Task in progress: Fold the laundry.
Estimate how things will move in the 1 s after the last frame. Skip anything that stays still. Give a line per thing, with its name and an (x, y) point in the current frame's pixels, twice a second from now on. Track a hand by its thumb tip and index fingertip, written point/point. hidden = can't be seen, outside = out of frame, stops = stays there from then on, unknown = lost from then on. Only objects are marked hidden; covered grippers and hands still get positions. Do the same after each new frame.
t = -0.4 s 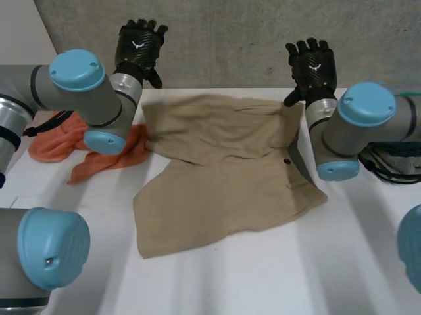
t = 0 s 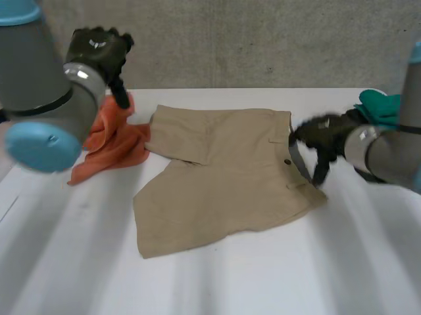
khaki shorts: (220, 177) (220, 177) (239, 211)
left robot hand: (124, 106)/(131, 41) (158, 254)/(180, 209) (143, 290)/(174, 250)
right robot hand: (317, 184)/(291, 140) (310, 214)/(294, 188) (341, 260)/(325, 245)

